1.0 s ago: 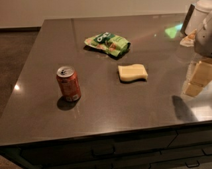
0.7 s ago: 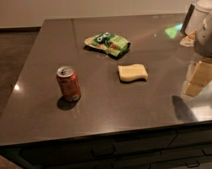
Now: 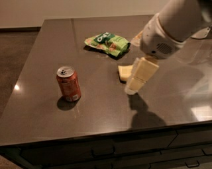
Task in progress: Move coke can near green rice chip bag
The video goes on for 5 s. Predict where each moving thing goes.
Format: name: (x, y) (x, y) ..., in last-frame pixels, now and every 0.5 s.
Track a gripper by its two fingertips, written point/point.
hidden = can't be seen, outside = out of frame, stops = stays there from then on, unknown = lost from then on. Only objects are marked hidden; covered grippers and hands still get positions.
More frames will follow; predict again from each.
red coke can: (69, 84) (69, 84) (69, 84) (69, 84) (69, 84) (70, 81) (73, 71) (79, 56) (84, 47) (89, 46) (93, 48)
robot gripper with beige fingers: (130, 92)/(132, 42) (104, 92)/(109, 44) (76, 97)/(86, 50) (68, 98)/(79, 55) (61, 98)/(71, 60) (63, 85)/(66, 67) (66, 73)/(69, 57) (72, 57)/(75, 43) (77, 47)/(81, 34) (83, 46)/(86, 34) (87, 48)/(90, 36)

